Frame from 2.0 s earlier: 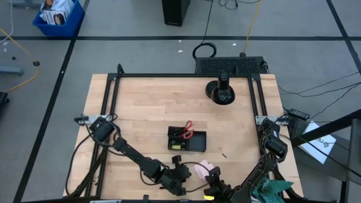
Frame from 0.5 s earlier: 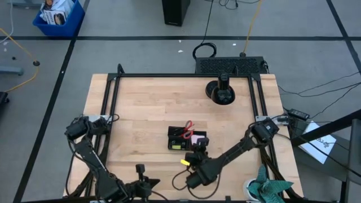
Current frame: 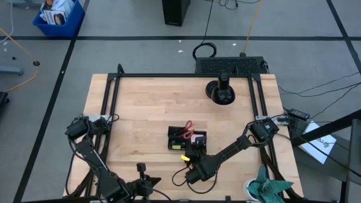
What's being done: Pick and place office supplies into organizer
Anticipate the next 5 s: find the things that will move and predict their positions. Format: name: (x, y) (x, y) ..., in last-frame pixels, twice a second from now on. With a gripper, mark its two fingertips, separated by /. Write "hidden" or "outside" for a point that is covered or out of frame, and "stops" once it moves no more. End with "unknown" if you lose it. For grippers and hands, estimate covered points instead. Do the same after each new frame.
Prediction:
robot's left gripper: (161, 178)/(162, 179) (161, 178)/(161, 179) (161, 178)/(162, 179) (162, 179)/(162, 179) (162, 179)/(162, 179) (164, 181)/(164, 181) (172, 180)/(172, 180) (176, 176)/(176, 176) (178, 179)/(178, 179) stops
robot's right gripper: (193, 142)/(193, 142) (190, 143)/(190, 143) (192, 144)/(192, 144) (192, 146)/(192, 144) (192, 147)/(193, 142) (197, 175)/(196, 168) (205, 183)/(203, 177) (205, 174)/(203, 169) (202, 170)/(201, 167) (205, 168)/(205, 168) (205, 170)/(205, 170)

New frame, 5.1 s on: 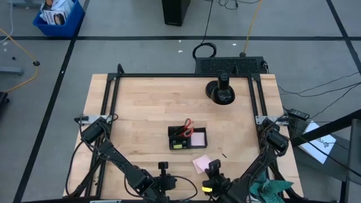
robot's left gripper: (177, 180)/(177, 180) (175, 183)/(175, 183) (173, 186)/(173, 186) stops
robot's right gripper: (205, 169)/(205, 169) (200, 151)/(200, 151) (197, 142)/(197, 142) (195, 139)/(195, 139) (196, 136)/(196, 136) (197, 141)/(197, 139) (197, 144)/(198, 138) (204, 139)/(205, 138) (209, 137)/(209, 137) (207, 143)/(207, 143) (204, 141)/(205, 140)

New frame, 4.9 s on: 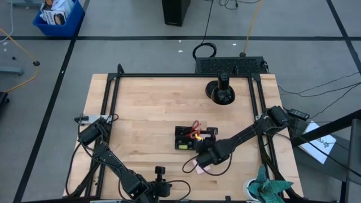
pink sticky note pad: (202, 165) (202, 165) (202, 166) (200, 171) (199, 175) (200, 176) stops
robot's left gripper: (172, 185)/(172, 185) (176, 191)/(176, 191) (181, 183)/(181, 183) (182, 182)/(182, 182) (186, 172)/(186, 172) (190, 170)/(190, 170) (192, 170)/(192, 170) (194, 175)/(194, 175) stops
robot's right gripper: (205, 141)/(206, 140) (202, 167)/(201, 160) (200, 167)/(200, 163) (199, 167)/(199, 167) (197, 179)/(197, 179) (204, 189)/(203, 184) (206, 183)/(204, 177) (204, 179)/(203, 175) (202, 176)/(201, 172) (199, 179)/(198, 176) (199, 180)/(199, 177)

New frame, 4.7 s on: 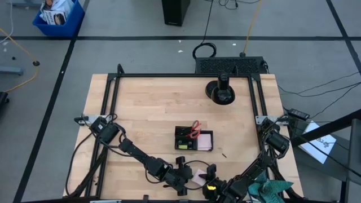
pink sticky note pad: (200, 178) (202, 178) (204, 179) (205, 156) (202, 144) (203, 141) (204, 139) stops
robot's left gripper: (193, 177)/(193, 177) (193, 176)/(193, 176) (188, 178)/(188, 178) (177, 194)/(177, 194) outside stops
robot's right gripper: (198, 179)/(198, 175) (201, 182)/(201, 180) (203, 177)/(203, 176) (205, 153)/(205, 153) (204, 141)/(204, 141) (204, 138)/(204, 138) (207, 136)/(207, 136) (205, 137)/(205, 137) (207, 138)/(207, 137) (207, 140)/(207, 136) (207, 141)/(208, 136)

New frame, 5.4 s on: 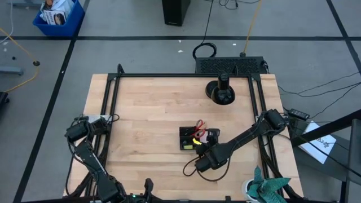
robot's left gripper: (165, 202)/(165, 202) outside (170, 187)/(170, 187) (185, 168)/(185, 168) (164, 137)/(164, 137) (163, 121)/(163, 121) (150, 117)/(150, 117) (143, 117)/(143, 117) (137, 117)/(137, 117) (142, 120)/(142, 120) (135, 122)/(135, 123)
robot's right gripper: (208, 143)/(209, 137) (204, 150)/(204, 149) (202, 156)/(202, 156) (196, 151)/(196, 151) (208, 128)/(208, 128) (213, 122)/(213, 122) (217, 121)/(217, 121) (218, 123)/(218, 123) (222, 123)/(222, 123) (218, 121)/(218, 121) (218, 124)/(218, 124)

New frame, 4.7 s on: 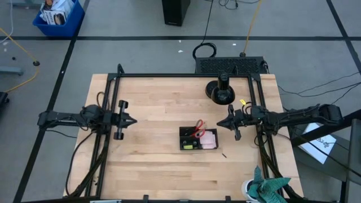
robot's right gripper: (217, 124)/(217, 124) (221, 124)/(221, 124) (227, 119)/(227, 119) (230, 119)/(230, 119) (231, 125)/(231, 125) (230, 128)/(230, 128) (230, 131)/(230, 131) (230, 132)/(230, 132) (230, 129)/(230, 129) stops

